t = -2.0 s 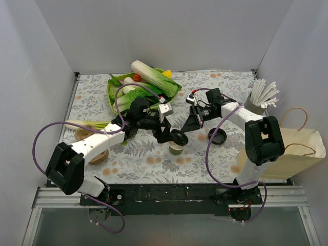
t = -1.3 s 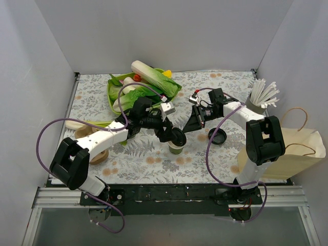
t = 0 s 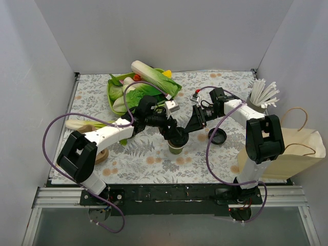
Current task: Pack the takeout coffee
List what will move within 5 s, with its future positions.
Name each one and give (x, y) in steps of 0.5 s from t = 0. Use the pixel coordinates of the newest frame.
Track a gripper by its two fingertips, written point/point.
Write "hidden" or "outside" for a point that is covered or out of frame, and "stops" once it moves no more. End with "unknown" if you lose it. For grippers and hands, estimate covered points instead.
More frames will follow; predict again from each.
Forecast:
green paper cup: (176, 147) (176, 147) (176, 147) (176, 147) (176, 147) (176, 147) (176, 147) (175, 145) (174, 144) (173, 140) (173, 138)
black cup lid: (179, 137) (178, 138) (177, 140) (176, 141) (176, 140) (176, 140) (176, 140) (176, 139) (174, 138) (173, 134) (173, 132)
robot's left gripper: (177, 126)/(182, 136) (178, 127)/(182, 137) (177, 125)/(182, 135) (176, 125)/(181, 135) (167, 125)/(175, 133) (166, 129)/(174, 132) (166, 136)/(173, 137) (167, 135)/(173, 135) (166, 136)/(171, 133) (164, 134)/(170, 131) (161, 132)/(167, 129)
robot's right gripper: (184, 131)/(185, 131) (184, 132)/(185, 132) (183, 134)/(184, 134) (182, 135)/(184, 135) (181, 133)/(184, 133) (183, 139)/(185, 139) (182, 141)/(185, 142) (181, 142)/(183, 145) (180, 141)/(181, 146) (178, 133)/(180, 137) (180, 129)/(183, 131)

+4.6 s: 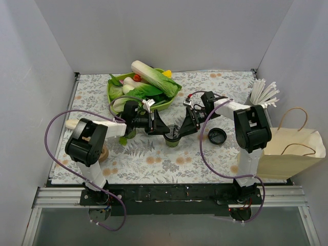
robot's left gripper: (164, 133)/(170, 130) (160, 131)/(167, 129) (161, 135)/(168, 133) (163, 138)/(170, 135) (166, 138)/(171, 136) (167, 136)/(170, 137) (167, 136)/(171, 136) (166, 130)/(172, 131) (165, 127)/(172, 128) (165, 112)/(169, 123) (168, 120)/(168, 135)
robot's right gripper: (178, 132)/(180, 135) (180, 125)/(182, 127) (175, 127)/(178, 129) (173, 128)/(176, 130) (174, 128)/(175, 132) (174, 128)/(175, 131) (173, 128)/(174, 131) (174, 128)/(176, 129) (176, 125)/(177, 124) (181, 123)/(182, 113) (182, 133)/(180, 119)

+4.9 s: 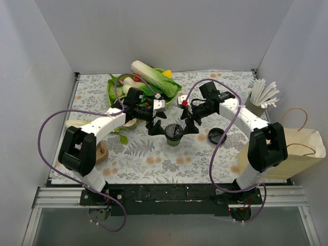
green paper cup: (174, 137) (173, 137) (172, 138) (172, 138) (172, 138) (172, 138) (172, 138) (170, 138) (170, 138) (172, 139) (178, 122)
black cup lid: (174, 132) (173, 132) (173, 132) (172, 132) (172, 132) (172, 132) (172, 132) (170, 132) (170, 132) (172, 131) (178, 115)
robot's left gripper: (167, 118)/(167, 133) (171, 120)/(170, 134) (170, 124)/(170, 138) (170, 125)/(170, 138) (170, 125)/(169, 138) (170, 126)/(170, 138) (172, 125)/(172, 139) (156, 122)/(161, 134) (151, 118)/(158, 129) stops
robot's right gripper: (182, 133)/(181, 119) (179, 134)/(178, 121) (179, 137)/(177, 124) (177, 137)/(175, 124) (176, 137)/(174, 125) (176, 138)/(174, 125) (175, 139)/(173, 125) (173, 139)/(172, 124) (173, 139)/(172, 124) (173, 141)/(172, 126) (174, 136)/(175, 121)

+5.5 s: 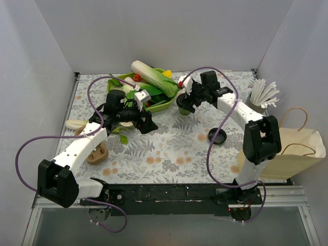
green paper cup: (184, 107) (187, 99) stops
black cup lid: (184, 100) (188, 93) stops
robot's left gripper: (150, 116)/(158, 127) (148, 116)/(157, 126) (143, 112)/(155, 122) (127, 106)/(141, 117) (89, 130)/(103, 132) (87, 137)/(97, 136) (82, 140)/(91, 138) (84, 140)/(91, 138) (86, 142)/(93, 140) (87, 143)/(92, 142) (83, 144)/(95, 141)
robot's right gripper: (184, 108)/(189, 95) (186, 98)/(195, 88) (186, 95)/(197, 86) (188, 88)/(199, 78) (188, 95)/(200, 86) (191, 107)/(202, 98) (191, 108)/(201, 99) (186, 111)/(196, 101) stops

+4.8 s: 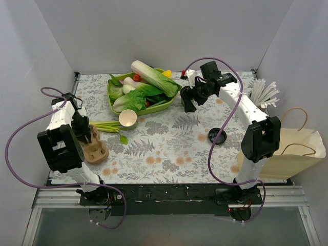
cardboard cup carrier: (92, 143) (92, 144) (92, 144) (92, 143) (92, 143) (92, 143) (92, 143) (92, 143) (91, 142) (88, 135) (77, 136)
robot's left gripper: (87, 143)/(91, 142) (84, 144)/(94, 140) (86, 142)/(93, 140) (88, 142)/(92, 140) (83, 141)/(93, 138) (87, 142)/(93, 140) (87, 142)/(94, 140) (87, 144)/(94, 142) (88, 144)/(94, 142) (85, 139)/(91, 138) (77, 128)/(77, 128)
robot's right gripper: (185, 111)/(195, 101) (184, 112)/(193, 101) (183, 112)/(192, 102) (182, 113)/(191, 102) (181, 114)/(190, 103) (180, 118)/(188, 106) (179, 119)/(187, 107) (178, 118)/(186, 106) (178, 118)/(186, 106) stops

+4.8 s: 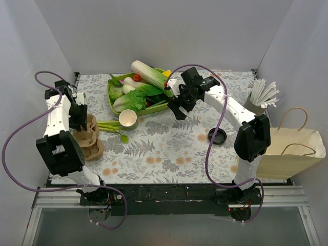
cardboard cup carrier: (85, 131) (73, 139) (71, 143) hidden (67, 146) (68, 126) (104, 94) (117, 136) (124, 156) (126, 159) (126, 159)
robot's left gripper: (81, 131)/(87, 130) (77, 123)/(78, 123) (69, 140)/(78, 138) (68, 145)/(73, 144) (68, 152)/(71, 152) (59, 126)/(60, 126) (115, 106)/(116, 106) (121, 152)/(122, 153) (113, 152)/(115, 162) (139, 135)/(144, 149) (141, 133)/(147, 146)
robot's right gripper: (177, 119)/(185, 106) (175, 117)/(183, 105) (177, 113)/(186, 102) (179, 116)/(187, 106) (179, 115)/(188, 105) (179, 115)/(188, 104) (188, 104)/(198, 95) (199, 97)/(212, 89) (199, 96)/(211, 88) (207, 115)/(217, 103) (213, 145)/(216, 131)

